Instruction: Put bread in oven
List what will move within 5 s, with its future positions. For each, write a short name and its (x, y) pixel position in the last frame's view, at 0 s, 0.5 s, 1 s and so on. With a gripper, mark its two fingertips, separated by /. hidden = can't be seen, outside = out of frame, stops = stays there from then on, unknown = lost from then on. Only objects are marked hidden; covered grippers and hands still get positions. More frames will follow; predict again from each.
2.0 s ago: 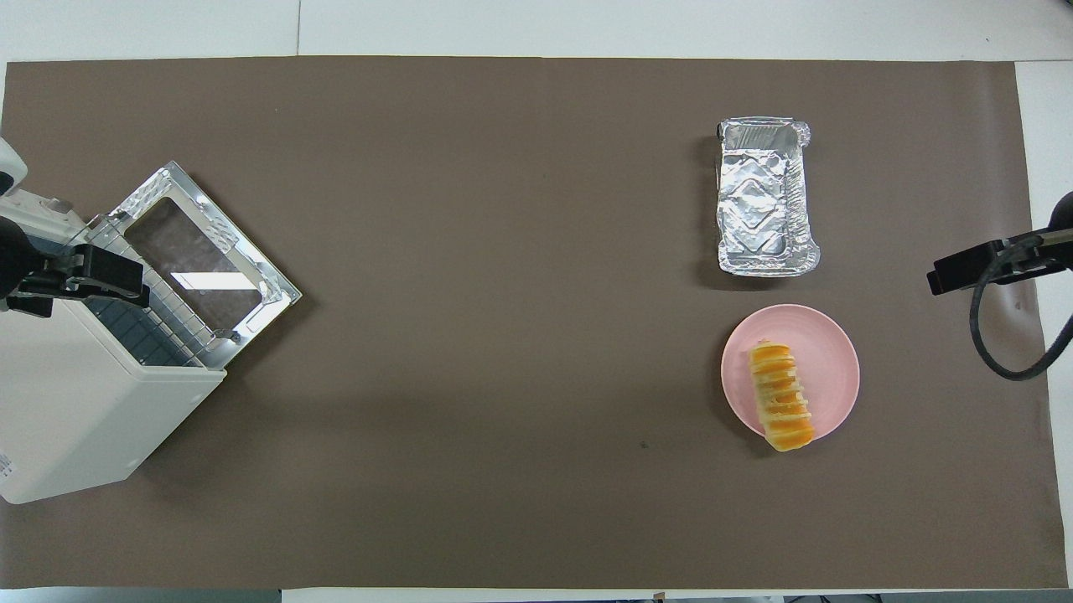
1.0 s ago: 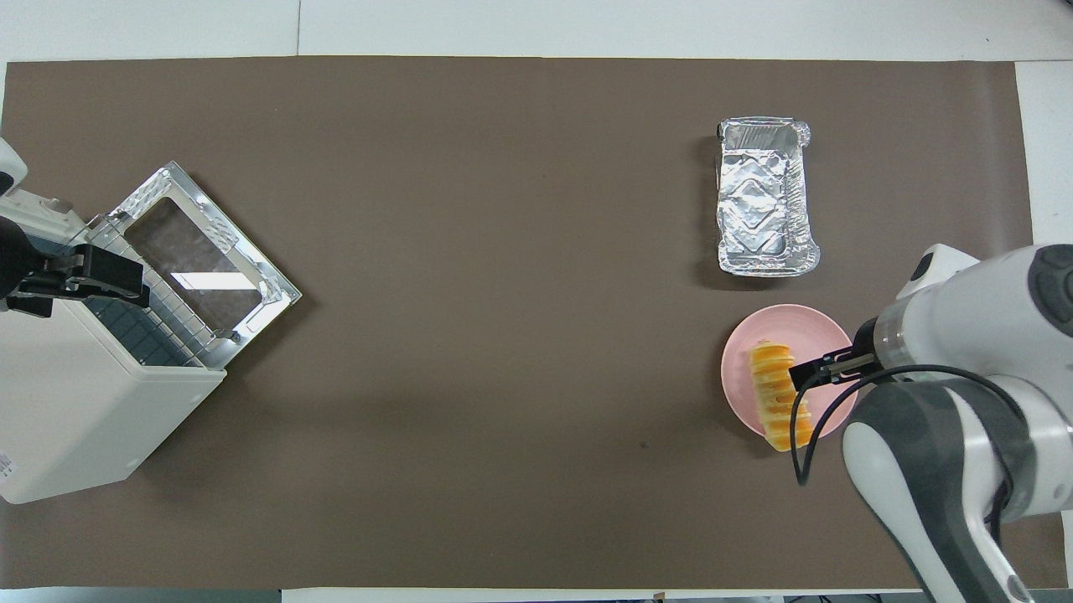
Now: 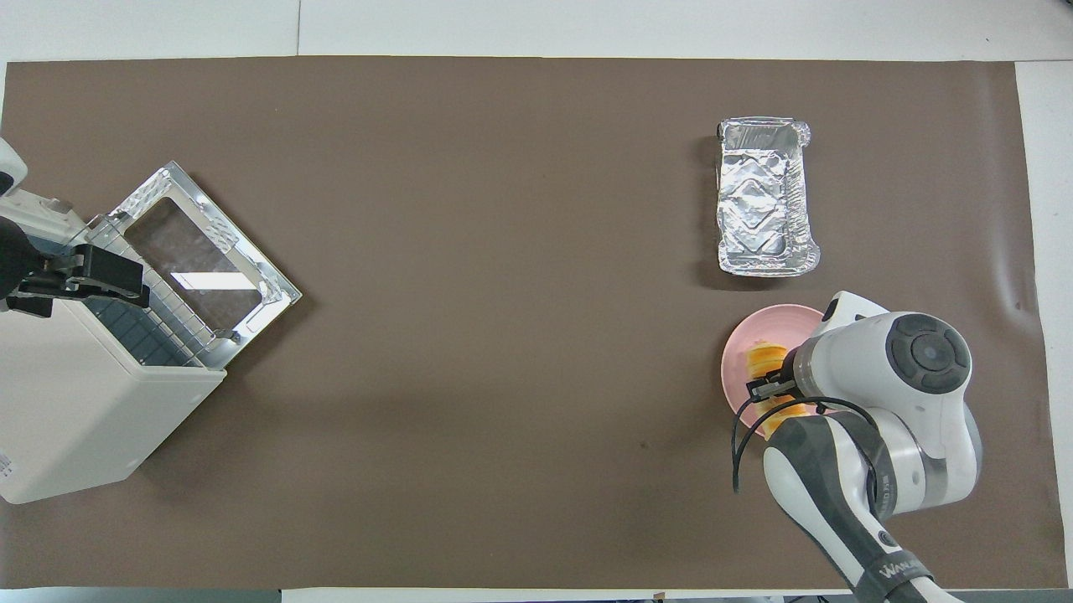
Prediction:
ridged golden bread: (778, 394) (787, 374) (802, 259) (769, 191) (756, 194) (753, 196) (753, 196) (754, 212) (593, 236) (462, 305) (480, 317)
aluminium foil tray: (766, 196) (766, 196) (766, 196) (766, 196) (766, 196) (766, 196) (766, 196) (766, 210) (597, 237) (463, 310) (481, 322)
robot's right gripper: (788, 374)/(754, 385) (783, 364)/(776, 366) (803, 237)/(796, 239) (771, 172)/(765, 173) (765, 175)/(745, 178) (826, 156)/(767, 166) (808, 174)/(779, 180) (800, 183)/(799, 183) (627, 212)/(625, 212) (510, 284)/(509, 284) (541, 293)/(509, 294)

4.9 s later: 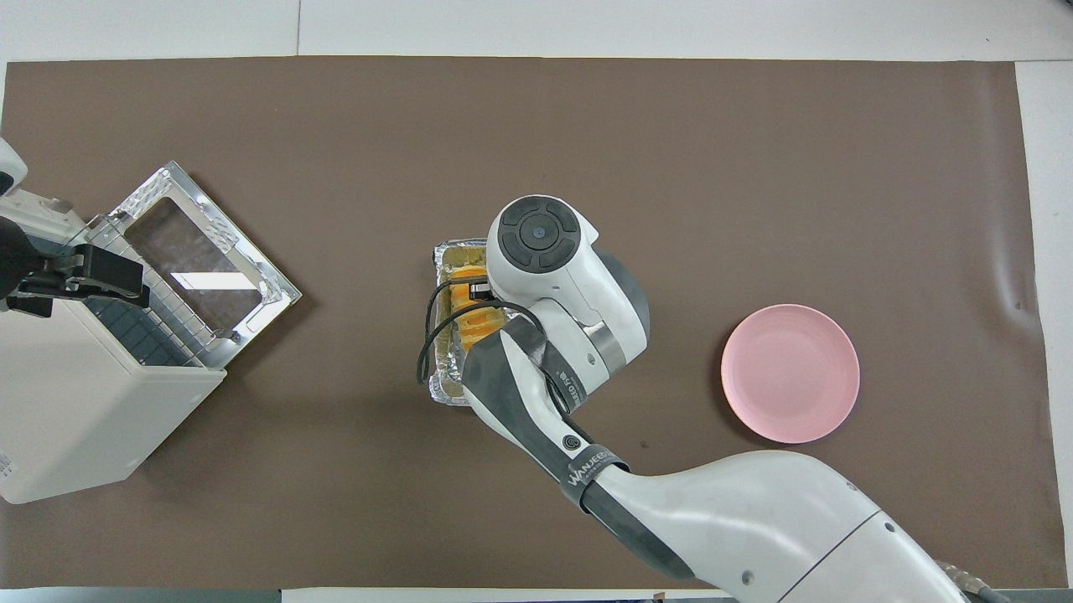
ridged golden bread: (480, 317) (480, 317) (480, 317) (480, 317) (480, 315) (480, 312) (377, 246) (220, 235) (136, 253) (116, 271) (112, 285)
aluminium foil tray: (481, 322) (481, 322) (481, 322) (481, 322) (483, 319) (484, 315) (373, 249) (217, 237) (138, 254) (115, 268) (110, 279)
robot's left gripper: (137, 295)/(46, 305) (148, 297)/(57, 306) (372, 271)/(287, 276) (554, 295)/(489, 295) (558, 332)/(514, 332) (531, 341)/(529, 341) (438, 257)/(437, 257) (266, 213)/(265, 214) (184, 228)/(183, 229) (158, 250)/(157, 251) (162, 271)/(161, 272)
robot's right gripper: (528, 296)/(510, 297) (670, 215)/(597, 218) (905, 191)/(823, 203) (969, 267)/(879, 280) (985, 275)/(896, 286) (997, 276)/(906, 286) stops

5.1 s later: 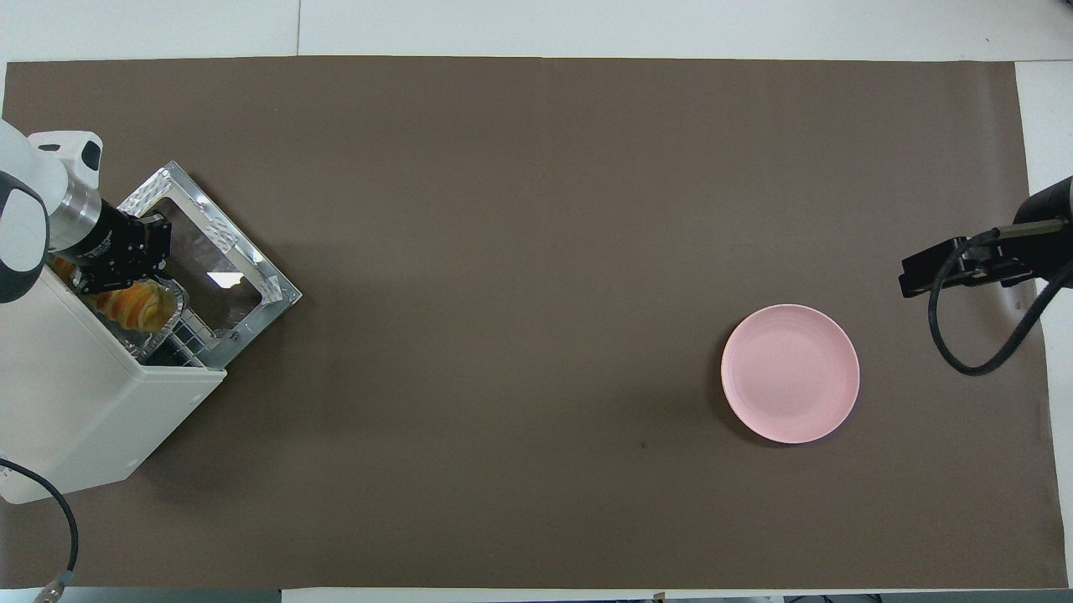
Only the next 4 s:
robot's left gripper: (160, 274)/(159, 275) (157, 278)/(156, 279) (158, 281)/(157, 282) (171, 271)/(145, 291) (147, 203)/(84, 247) (75, 284)/outside (103, 295)/(18, 291) (112, 292)/(24, 292) (118, 292)/(30, 295)

